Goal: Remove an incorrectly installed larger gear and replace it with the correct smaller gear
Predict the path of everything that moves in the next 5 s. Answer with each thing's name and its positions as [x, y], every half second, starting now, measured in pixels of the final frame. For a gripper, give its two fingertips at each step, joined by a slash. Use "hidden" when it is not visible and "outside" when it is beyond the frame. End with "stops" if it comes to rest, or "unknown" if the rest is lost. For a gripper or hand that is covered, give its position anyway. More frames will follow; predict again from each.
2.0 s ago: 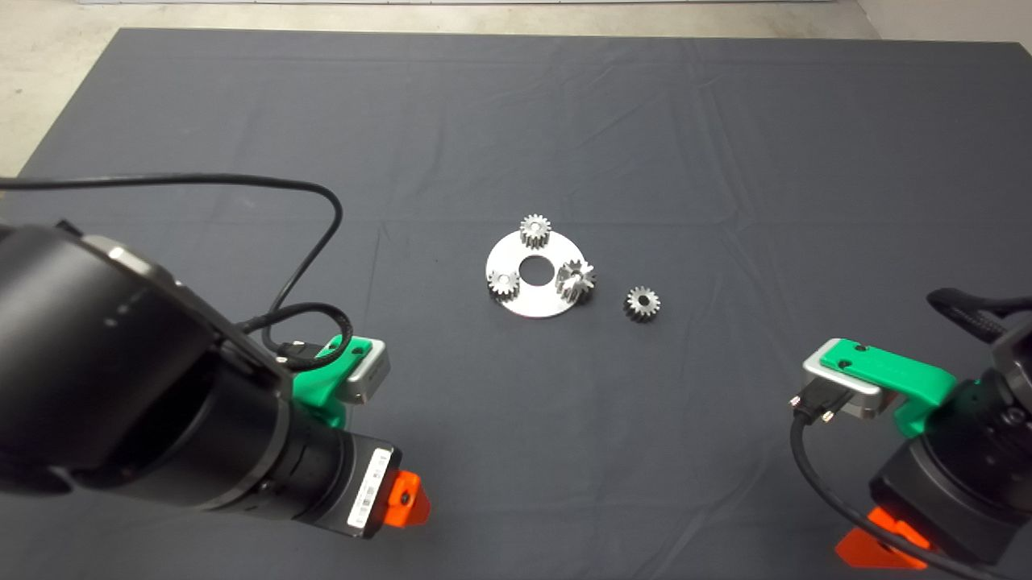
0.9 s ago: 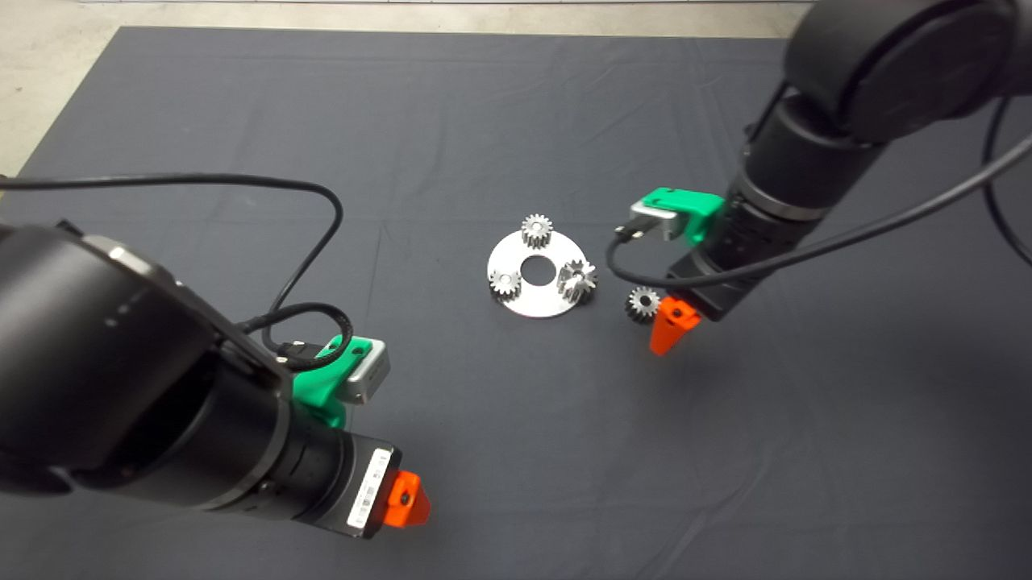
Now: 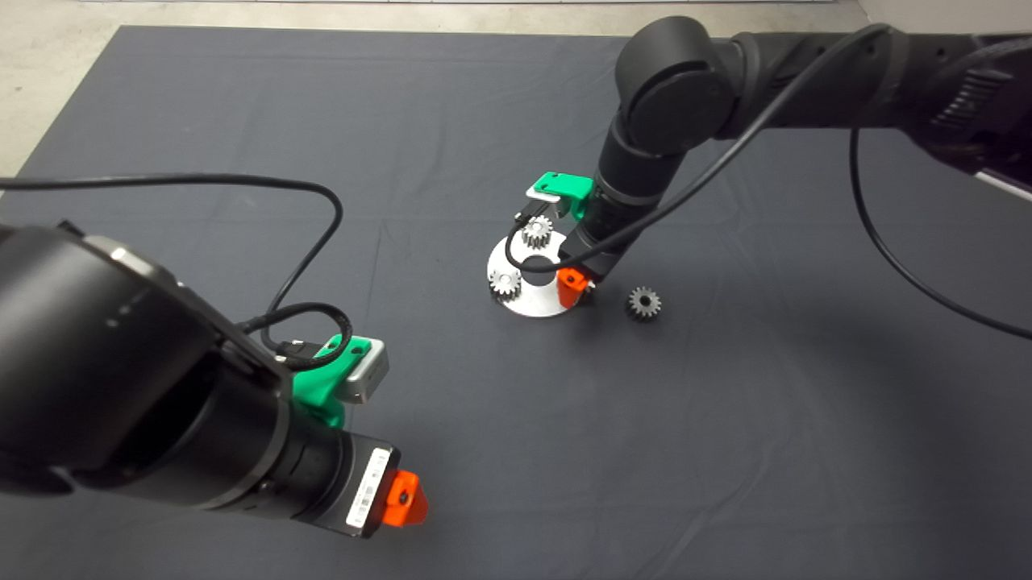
robot's right gripper: [572, 300]/[614, 251] [574, 281]/[618, 238] [574, 290]/[617, 248] [574, 305]/[616, 264] [572, 305]/[614, 265] [558, 296]/[600, 256] [556, 297]/[594, 254] [557, 299]/[594, 255] [559, 298]/[592, 258] [561, 299]/[590, 262] [562, 301]/[587, 269]

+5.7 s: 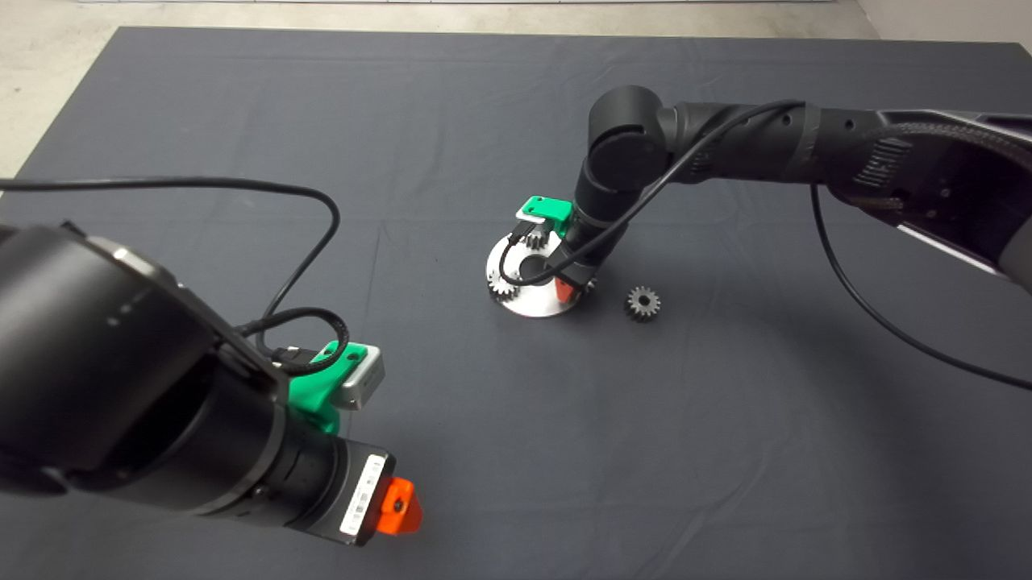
larger metal gear: [574, 280] [574, 280] [574, 280] [575, 278] [576, 271] [588, 259] [621, 240] [642, 219] [648, 224] [654, 230] [657, 238]
robot's right gripper: [563, 295]/[585, 267] [565, 293]/[583, 269] [564, 292]/[582, 269] [564, 295]/[581, 271] [567, 290]/[583, 266] [570, 262]/[586, 235] [609, 247]/[627, 224] [629, 225]/[651, 206] [641, 226]/[664, 209] [639, 231]/[663, 216] [645, 241]/[670, 228]

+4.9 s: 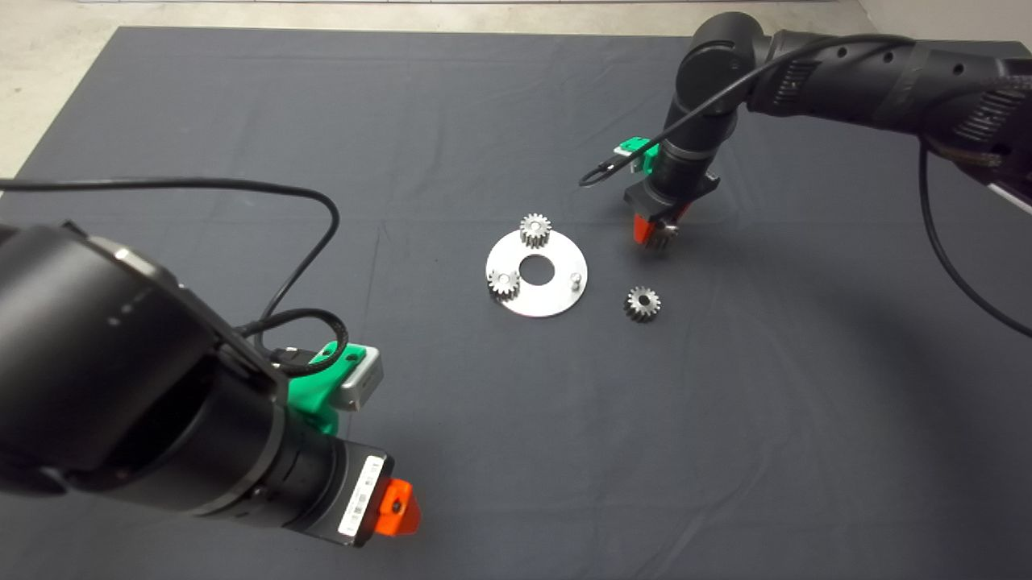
larger metal gear: [658, 235] [656, 245] [655, 255] [655, 255] [653, 256] [653, 256] [653, 256] [653, 256] hidden hidden hidden
robot's right gripper: [644, 239]/[668, 226] [644, 247]/[669, 235] [641, 260]/[666, 248] [641, 260]/[667, 248] [642, 258]/[672, 244] [635, 234]/[669, 217] [621, 258]/[660, 235] [611, 286]/[654, 254] [612, 317]/[654, 284] [623, 320]/[664, 287] [633, 317]/[672, 283]

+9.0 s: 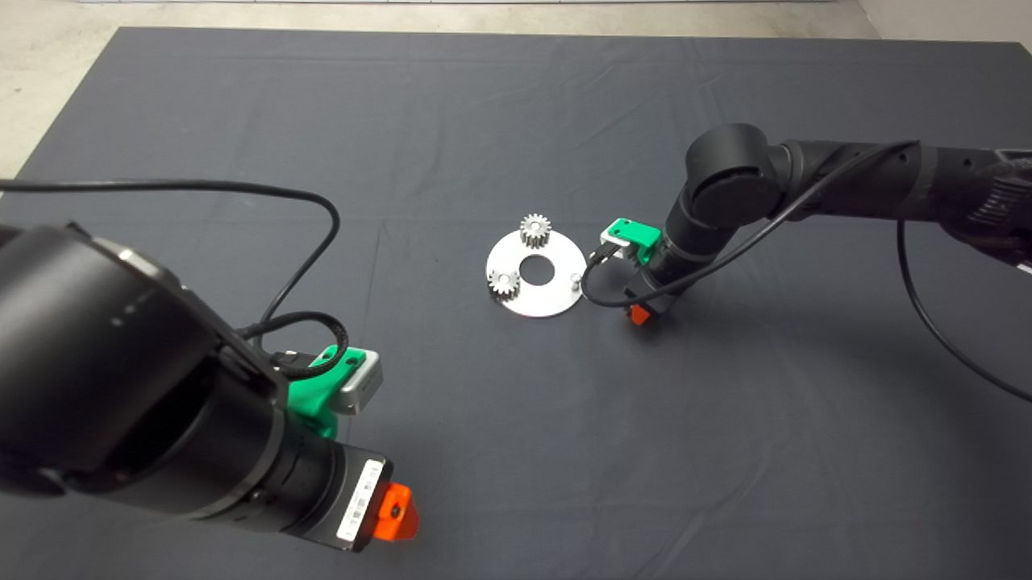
smaller metal gear: hidden hidden hidden hidden [642, 303] [642, 303] [642, 303] [633, 295] [629, 222] [610, 236] [591, 249]
robot's right gripper: [640, 317]/[663, 295] [639, 318]/[662, 295] [637, 318]/[660, 295] [634, 318]/[657, 295] [633, 318]/[654, 297] [635, 315]/[653, 298] [636, 315]/[653, 298] [626, 302]/[643, 285] [622, 228]/[642, 209] [590, 228]/[611, 211] [569, 258]/[590, 242]

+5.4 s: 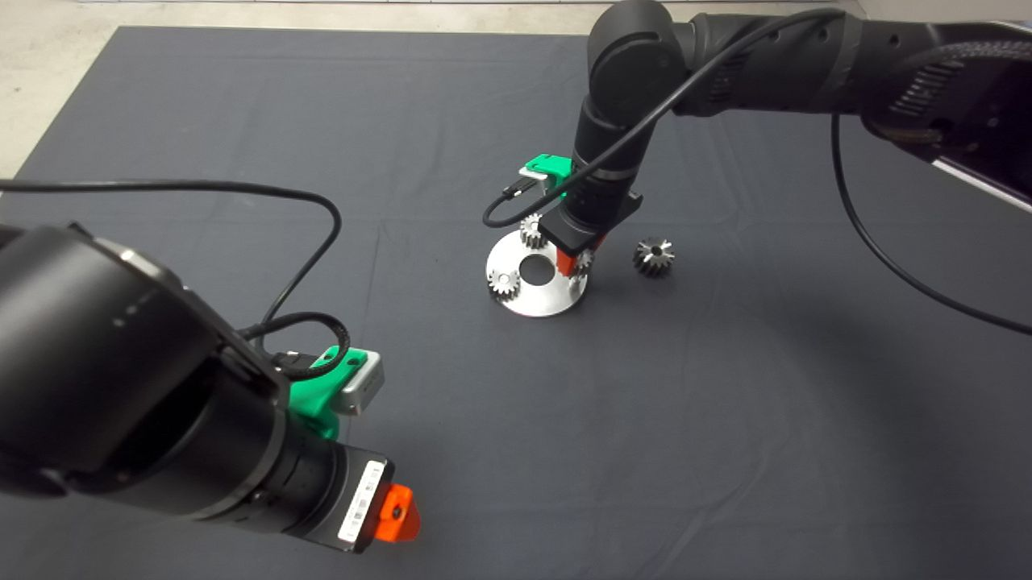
smaller metal gear: [576, 259] [576, 267] [576, 275] [576, 281] [577, 275] stops
robot's right gripper: [568, 271]/[588, 255] [567, 275]/[588, 260] [568, 284]/[588, 269] [568, 291]/[588, 276] [571, 281]/[591, 265] stops

